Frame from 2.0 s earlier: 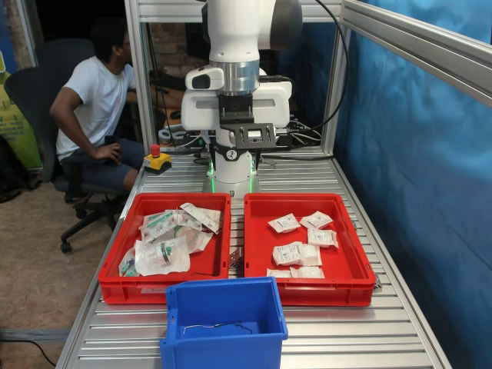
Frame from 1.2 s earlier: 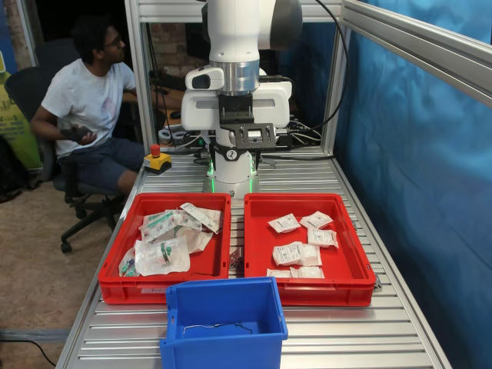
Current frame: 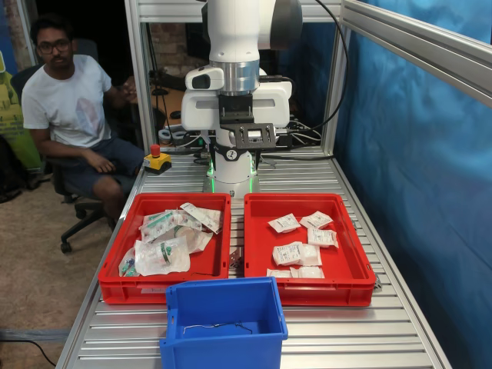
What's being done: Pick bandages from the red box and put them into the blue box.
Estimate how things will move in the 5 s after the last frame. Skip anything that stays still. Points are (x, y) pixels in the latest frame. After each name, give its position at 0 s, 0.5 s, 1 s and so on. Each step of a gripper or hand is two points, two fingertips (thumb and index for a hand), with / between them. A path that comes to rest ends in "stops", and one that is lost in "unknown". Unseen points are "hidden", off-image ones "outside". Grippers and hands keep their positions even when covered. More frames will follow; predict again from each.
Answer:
hand on the left: (110, 163)/(115, 170) (119, 157)/(124, 163) (125, 153)/(130, 158) (129, 149)/(134, 153) (125, 146)/(130, 149) (117, 145)/(122, 146) (122, 151)/(126, 153) (126, 154)/(131, 158) stops
hand on the right: (128, 83)/(133, 78) (72, 72)/(71, 65) (66, 79)/(66, 73) (95, 98)/(100, 97) (124, 117)/(130, 119) outside outside outside outside outside outside
gripper: (215, 162)/(254, 161) (218, 162)/(258, 161) (240, 177)/(278, 175) (251, 191)/(285, 187) (263, 201)/(295, 197) (277, 215)/(309, 209) (285, 232)/(316, 225) (291, 247)/(322, 240) (299, 260)/(329, 252) (298, 269)/(327, 260) (295, 278)/(324, 270)

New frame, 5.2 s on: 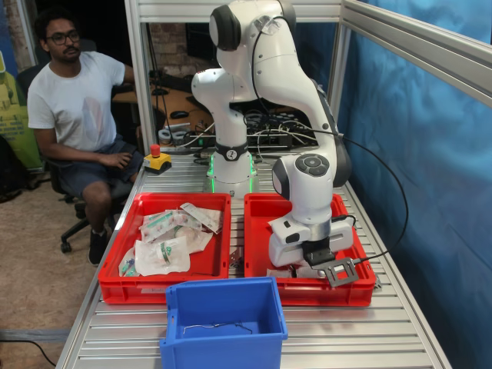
white bandage packet: (309, 274) (311, 274) (313, 273) (313, 273) (299, 256) (282, 234) (257, 222) (228, 228) (223, 260) (222, 299) (220, 327)
gripper: (295, 279)/(324, 271) (302, 278)/(325, 271) (309, 276)/(321, 272) (314, 275)/(317, 274) (307, 261)/(310, 260) (290, 231)/(293, 231) (255, 211)/(259, 211) (225, 217)/(229, 218) (221, 254)/(225, 254) (221, 262)/(225, 262) (210, 259)/(232, 261)

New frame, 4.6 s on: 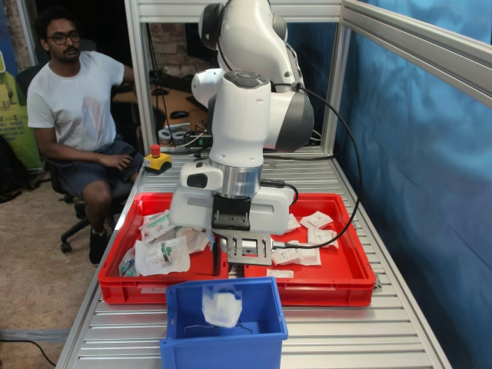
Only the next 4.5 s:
white bandage packet: (222, 307) (219, 332) (218, 342) stops
gripper: (219, 261)/(226, 262) (207, 259)/(235, 262) (199, 258)/(243, 262) (198, 251)/(244, 256) (192, 204)/(236, 208) (184, 129)/(227, 129) (189, 100)/(232, 99) (194, 118)/(237, 118) (193, 140)/(235, 142) (195, 149)/(236, 151)

